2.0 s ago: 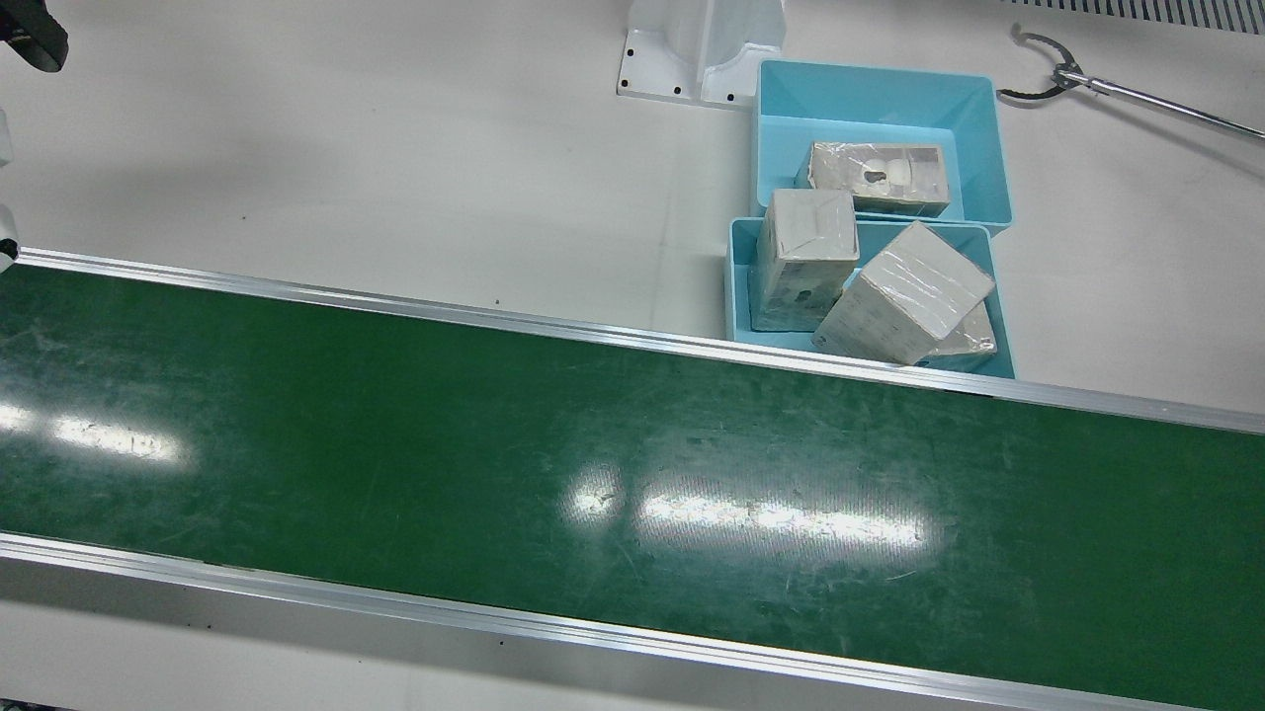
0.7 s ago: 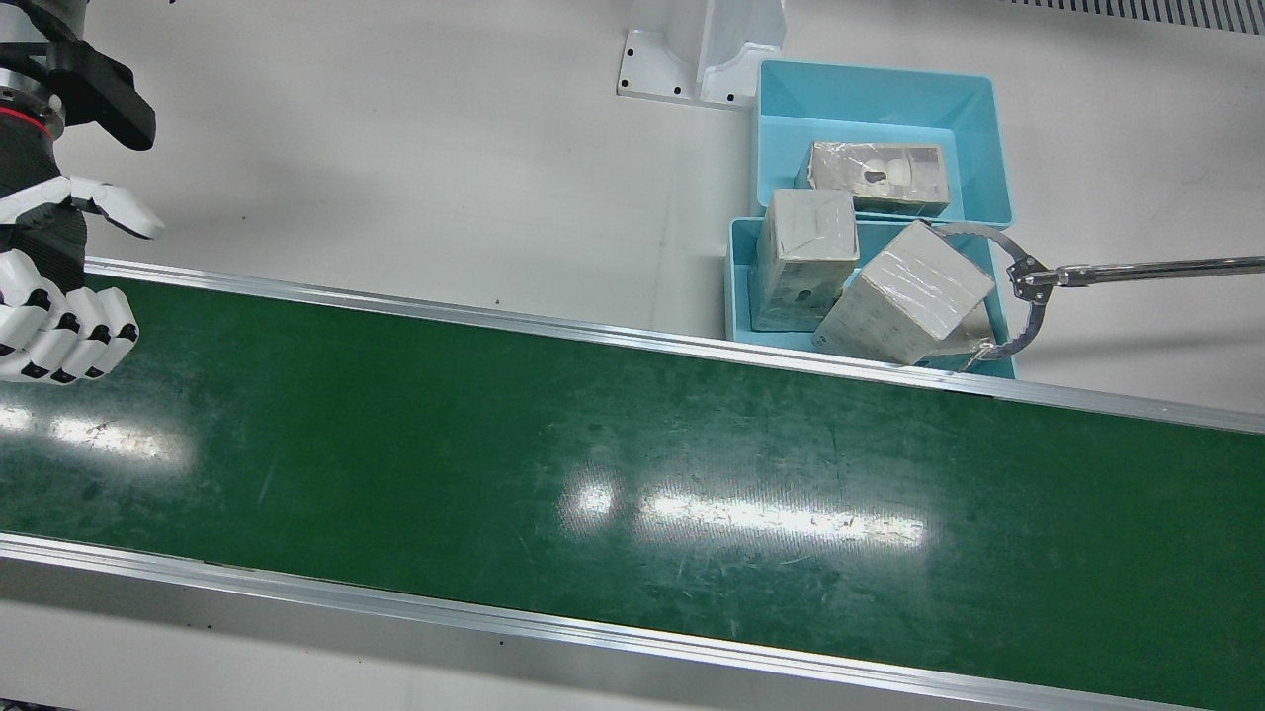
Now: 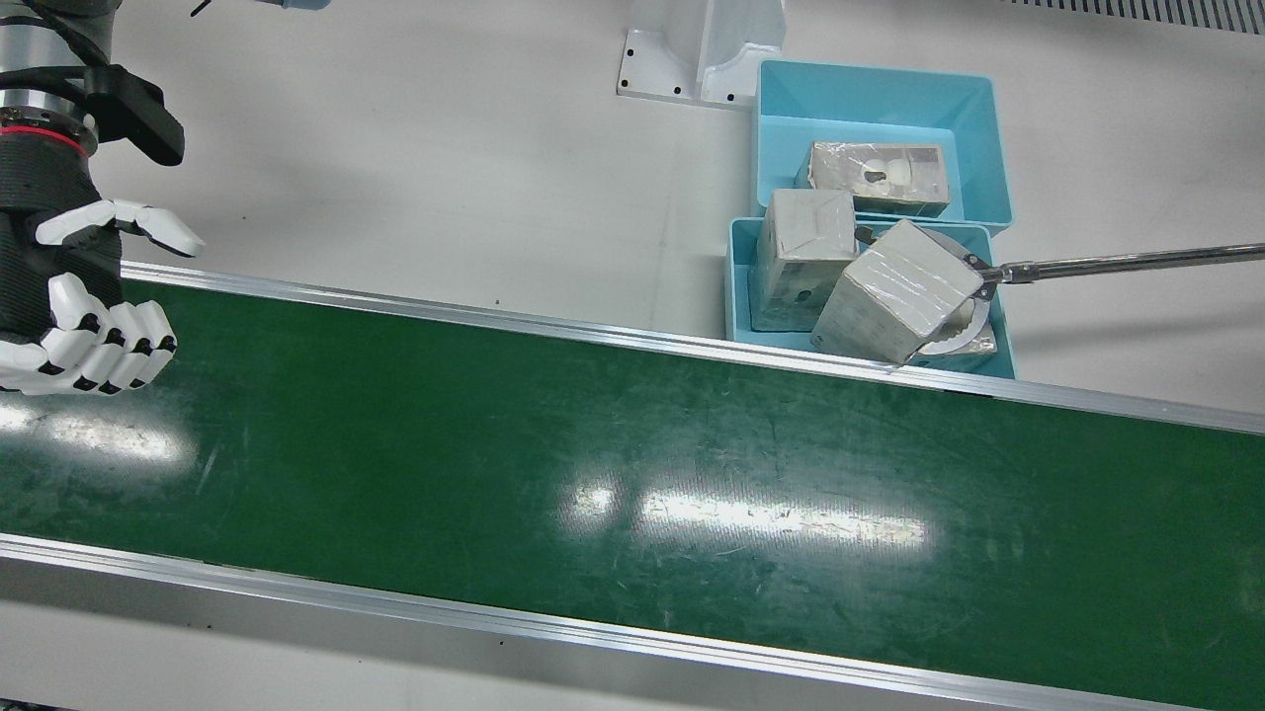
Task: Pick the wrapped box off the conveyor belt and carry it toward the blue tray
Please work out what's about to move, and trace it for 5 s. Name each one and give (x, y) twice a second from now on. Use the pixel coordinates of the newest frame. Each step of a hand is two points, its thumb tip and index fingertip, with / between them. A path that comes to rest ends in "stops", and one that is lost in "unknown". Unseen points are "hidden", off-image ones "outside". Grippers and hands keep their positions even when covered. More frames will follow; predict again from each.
wrapped white box: hidden hidden hidden hidden (1260, 527) (1252, 530) (1245, 534) (1231, 532) (1212, 526) (1193, 519) (1161, 513)
wrapped grey box: (897, 296) (934, 273) (970, 251) (960, 146) (942, 89) (927, 107) (912, 125) (905, 134) stops
wrapped grey box: (804, 259) (804, 259) (804, 259) (804, 259) (804, 259) (802, 259) (801, 259) (826, 228) (875, 168) (925, 108) (887, 86)
long metal grabber tongs: (1071, 271) (1085, 254) (1099, 238) (1107, 144) (1100, 109) (1078, 162) (1055, 215) (1055, 215) (1076, 164) (1098, 113) (1076, 101)
five-fingered robot hand: (200, 249)/(59, 280) (203, 235)/(60, 270) (207, 221)/(61, 260) (204, 218)/(55, 254) (221, 233)/(76, 262) (262, 267)/(130, 287) (304, 301)/(183, 312) (348, 314)/(248, 361) (396, 307)/(325, 435) (443, 300)/(402, 509) (442, 302)/(407, 518)

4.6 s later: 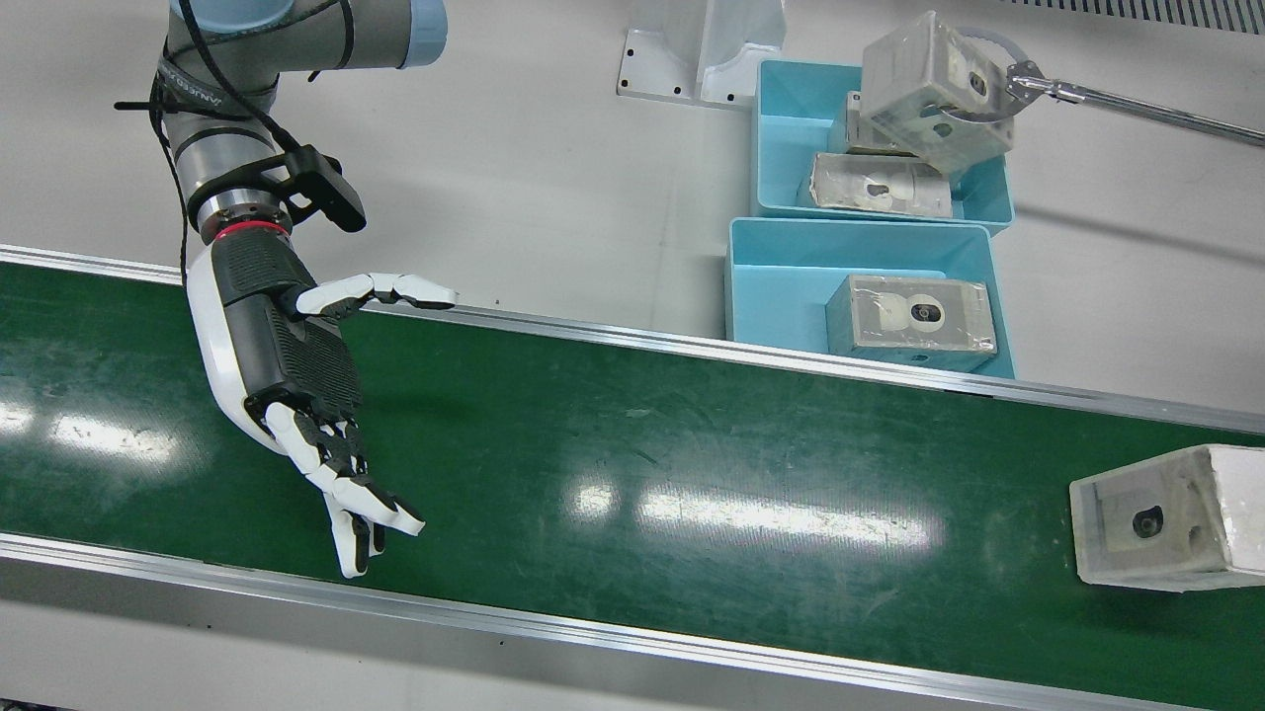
wrapped white box: (1188, 517) (1152, 511) (1116, 505) (1079, 500) (1043, 495) (1012, 490) (983, 485) (928, 478) (874, 471) (826, 464) (792, 459)
wrapped grey box: (937, 93) (871, 84) (806, 75) (803, 80) stops
long metal grabber tongs: (1103, 101) (1067, 102) (1033, 102) (1064, 80) (1095, 59) (1105, 54) (1093, 65) stops
five-fingered robot hand: (455, 298)/(421, 527) (438, 303)/(402, 514) (421, 307)/(383, 501) (419, 287)/(383, 486) (418, 266)/(383, 470) (417, 255)/(383, 462) (420, 257)/(387, 464) (447, 278)/(419, 480) (474, 300)/(451, 497) (490, 315)/(470, 509) (485, 319)/(462, 512)

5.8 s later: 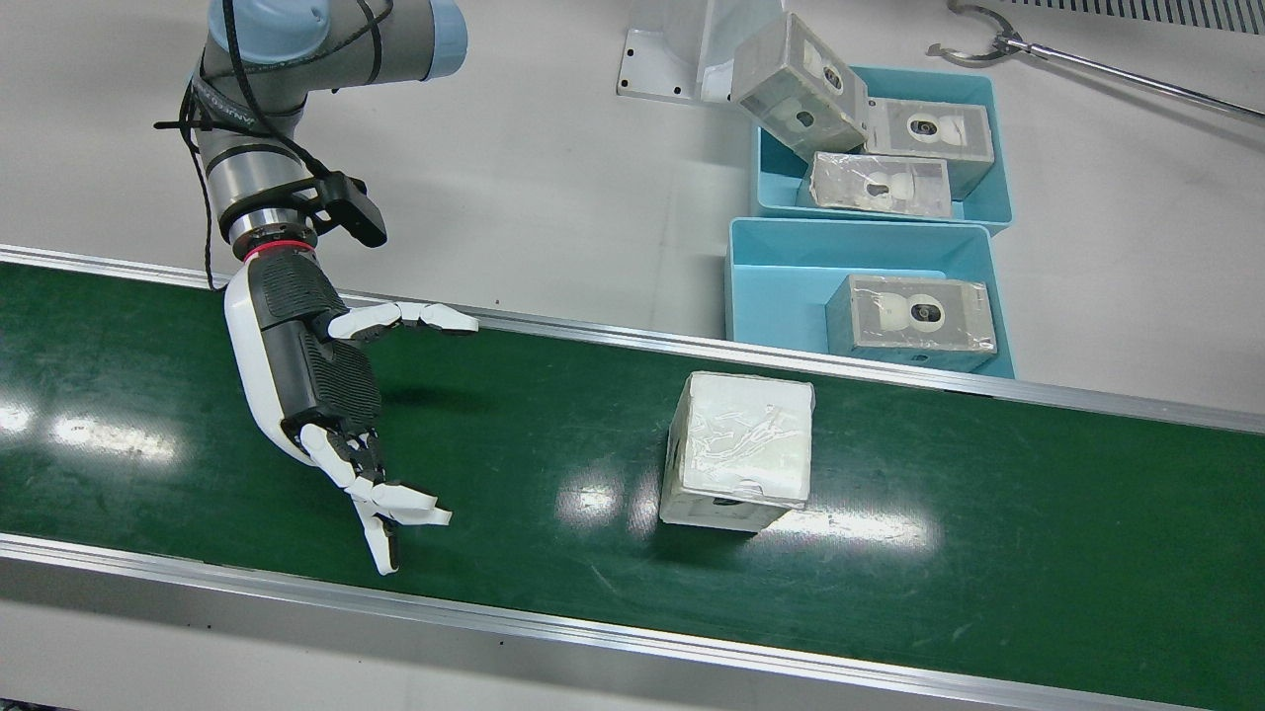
wrapped white box: (737, 450) (701, 446) (661, 441) (621, 435) (575, 429) (528, 422) (484, 417) (447, 409) (454, 380) (460, 351) (561, 306)
five-fingered robot hand: (476, 324)/(449, 517) (476, 326)/(449, 517) (478, 325)/(451, 516) (480, 324)/(452, 514) (481, 322)/(455, 511) (482, 319)/(457, 507) (483, 319)/(460, 506) (484, 317)/(463, 500) (480, 295)/(464, 450) (476, 273)/(466, 400) (565, 234)/(566, 347)

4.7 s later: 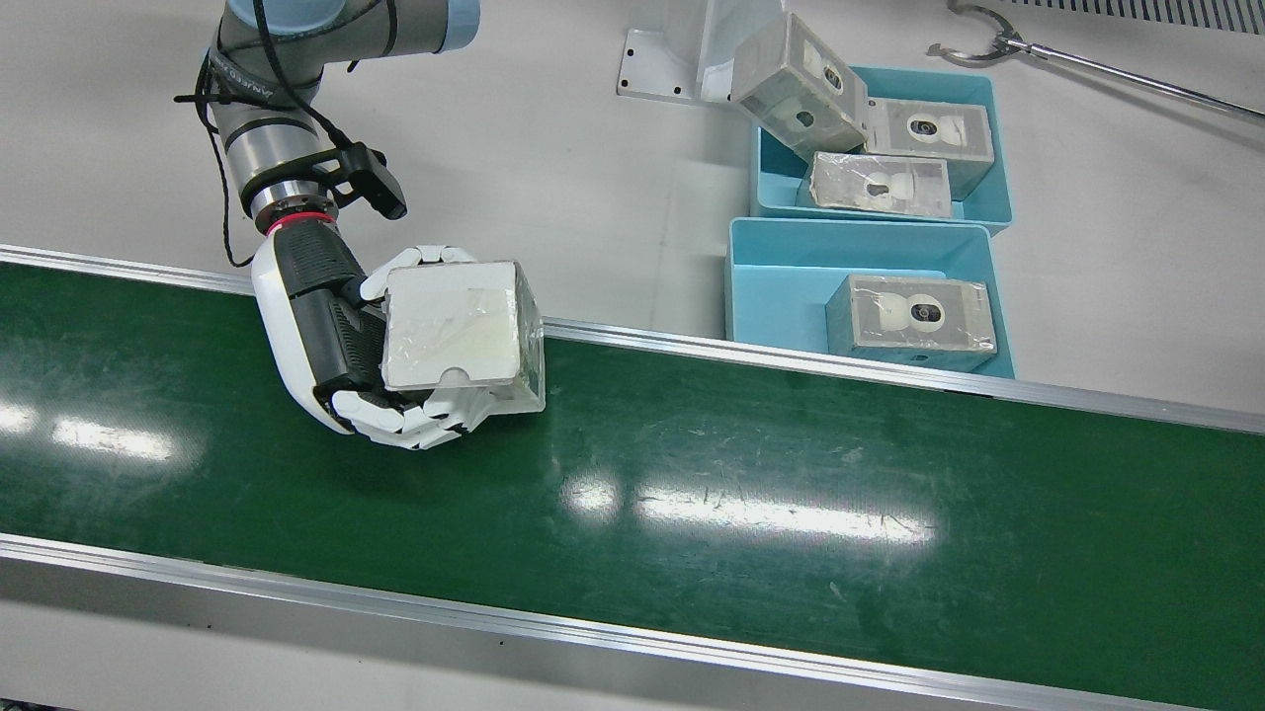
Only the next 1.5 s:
wrapped white box: (462, 338) (640, 281) (818, 223) (917, 192)
five-fingered robot hand: (474, 263)/(467, 377) (637, 211)/(645, 322) (799, 159)/(824, 267) (889, 130)/(923, 237)

